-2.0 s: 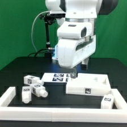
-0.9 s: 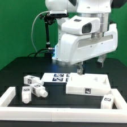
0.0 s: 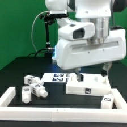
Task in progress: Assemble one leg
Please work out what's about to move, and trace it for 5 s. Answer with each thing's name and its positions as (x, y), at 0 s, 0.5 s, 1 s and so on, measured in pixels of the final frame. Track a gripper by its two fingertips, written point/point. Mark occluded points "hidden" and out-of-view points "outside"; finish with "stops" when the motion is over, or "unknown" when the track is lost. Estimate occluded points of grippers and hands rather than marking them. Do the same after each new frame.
white table leg with tags: (107, 102) (107, 102) (107, 102) (107, 102) (107, 102) (107, 102) (107, 102) (102, 100) (94, 94) (88, 92) (73, 83)
gripper: (82, 81)/(102, 76) (85, 86)/(107, 83) (91, 87)/(114, 88) (91, 90)/(114, 91) (96, 100)/(118, 101) (92, 103)/(114, 105) (93, 105)/(114, 107) (98, 105)/(109, 106) (87, 93)/(96, 93) (86, 98)/(96, 97) (67, 90)/(75, 89)

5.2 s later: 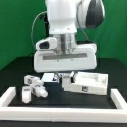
white table leg with tags: (66, 80) (63, 79) (56, 76) (55, 75) (55, 78) (55, 79) stops
white square tabletop: (87, 83) (87, 83) (87, 83) (87, 83) (87, 83) (88, 83) (89, 83) (89, 83) (89, 83) (91, 82) (91, 80)
gripper: (62, 83)/(70, 83) (62, 83)/(70, 83) (50, 76)/(57, 76) (51, 77)/(58, 76) (51, 81)/(57, 81) (49, 82)/(61, 81) (57, 74)/(72, 74) (64, 80)/(79, 80) (67, 82)/(77, 82) (71, 81)/(72, 81) (70, 81)/(71, 81)

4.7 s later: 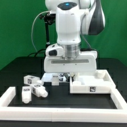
white square tabletop: (91, 82) (90, 80) (90, 82) (90, 84) (87, 83) (87, 85) (87, 87) (89, 92) (90, 96) (92, 100) (92, 100)
gripper: (70, 82)/(71, 82) (68, 80)/(69, 80) (65, 79)/(67, 79) (68, 84)/(69, 84) (66, 83)/(67, 83) (64, 85)/(66, 85) (64, 87)/(65, 87) (65, 93)/(66, 93) (64, 98)/(65, 97) (65, 100)/(67, 100) (66, 101)/(67, 101)

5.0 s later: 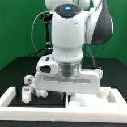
gripper: (66, 101)/(67, 101) (60, 99)/(72, 100) (56, 84)/(75, 84) (57, 83)/(76, 84) (60, 75)/(77, 76) (55, 76)/(71, 76) (54, 77)/(69, 76) (53, 77)/(68, 76) (53, 77)/(68, 76) (53, 78)/(68, 77) (52, 76)/(68, 75)

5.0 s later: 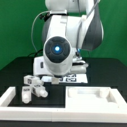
white table leg with tags: (55, 78) (55, 78) (55, 78) (55, 78) (56, 78) (59, 74) (63, 68) (77, 67) (85, 68) (90, 73) (96, 79)
gripper: (52, 76)/(68, 75) (44, 69)/(60, 68) (45, 78)/(60, 77) (48, 80)/(63, 79) (50, 79)/(60, 78) (54, 75)/(61, 74) (60, 67)/(67, 67) (68, 66)/(76, 66) (83, 66)/(92, 66) (82, 70)/(91, 70) (98, 71)/(108, 71)

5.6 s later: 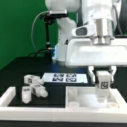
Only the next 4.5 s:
white table leg with tags: (103, 86) (111, 89) (113, 91) (114, 93) (114, 94) stops
gripper: (97, 81)/(107, 81) (108, 85)/(117, 85) (109, 90)/(118, 89) (109, 92)/(118, 91) (105, 92)/(122, 91) (106, 89)/outside (106, 90)/(124, 89) (109, 89)/(120, 91) (107, 89)/(113, 92) (104, 89)/(121, 93)

